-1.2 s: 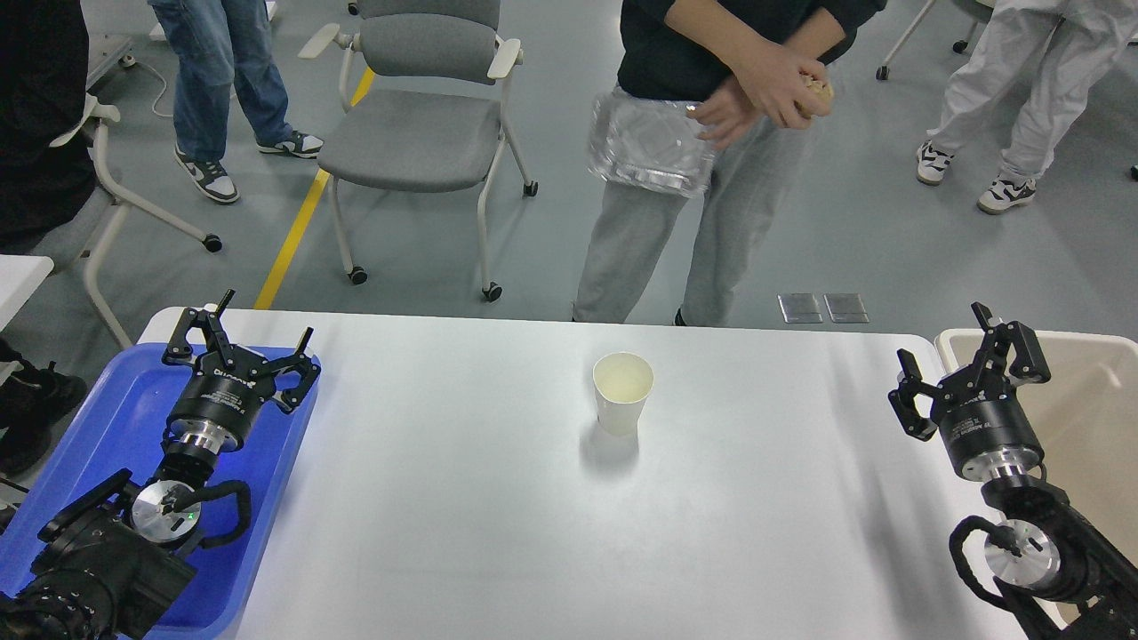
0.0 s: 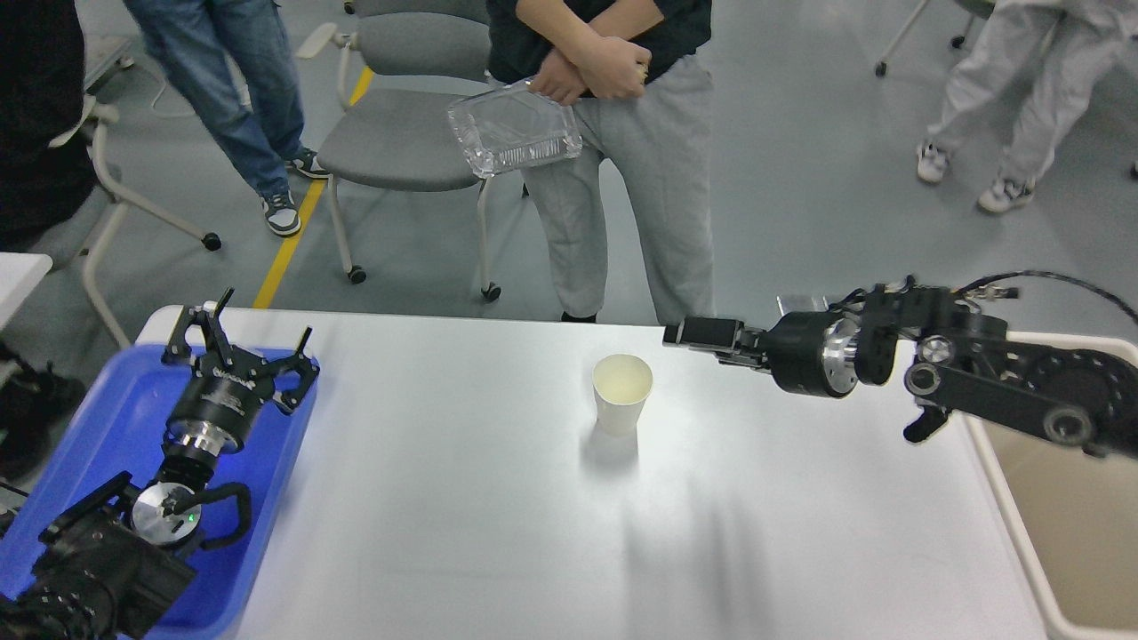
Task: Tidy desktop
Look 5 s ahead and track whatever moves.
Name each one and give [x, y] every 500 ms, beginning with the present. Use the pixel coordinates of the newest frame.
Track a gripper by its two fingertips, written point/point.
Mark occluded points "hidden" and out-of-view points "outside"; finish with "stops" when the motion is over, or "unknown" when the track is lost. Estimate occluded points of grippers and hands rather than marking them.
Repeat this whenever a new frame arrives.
white paper cup: [621, 393] [621, 392] [617, 392] [611, 395] [614, 396] [618, 397] [583, 372] [530, 312] [668, 262] [983, 306] [1121, 456]
robot's right gripper: [652, 338]/[704, 352] [608, 371]/[667, 354] [651, 354]/[706, 348] [625, 354]/[682, 356] [615, 375]/[657, 377] [638, 388]/[638, 388] [610, 364]/[610, 364] [519, 291]/[519, 291] [651, 211]/[651, 211] [1034, 295]/[1034, 295] outside

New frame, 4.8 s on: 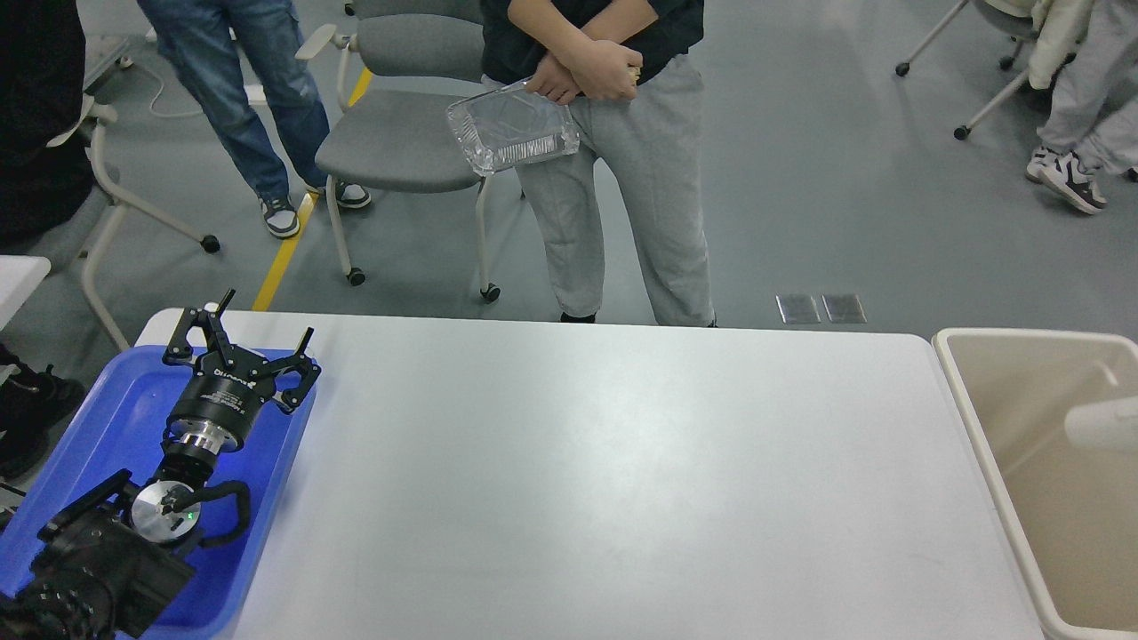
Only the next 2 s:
white paper cup: [1113, 425] [1133, 501] [1062, 569] hidden hidden
robot's right gripper: outside outside outside outside [939, 275]/[883, 322]

